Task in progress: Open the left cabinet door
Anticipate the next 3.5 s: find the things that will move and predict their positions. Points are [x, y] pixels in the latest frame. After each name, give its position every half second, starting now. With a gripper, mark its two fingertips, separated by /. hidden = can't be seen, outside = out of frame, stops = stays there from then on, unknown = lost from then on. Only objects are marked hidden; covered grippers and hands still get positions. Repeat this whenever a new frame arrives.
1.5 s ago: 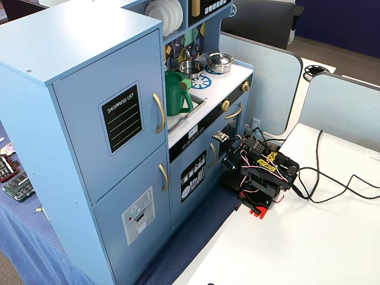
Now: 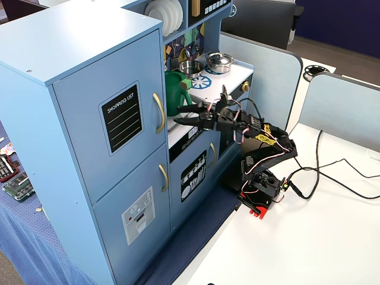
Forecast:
blue cabinet door with shopping list sticker: [121, 117] [122, 118] [128, 121] [132, 124] [133, 125] [137, 132] [140, 138] [140, 138]
black robot gripper: [178, 109]/[173, 120] [160, 113]/[159, 126] [168, 118]/[171, 133] [187, 118]/[190, 133] [179, 115]/[178, 128] [184, 127]/[183, 140] [193, 146]/[194, 158] [195, 153]/[199, 164]

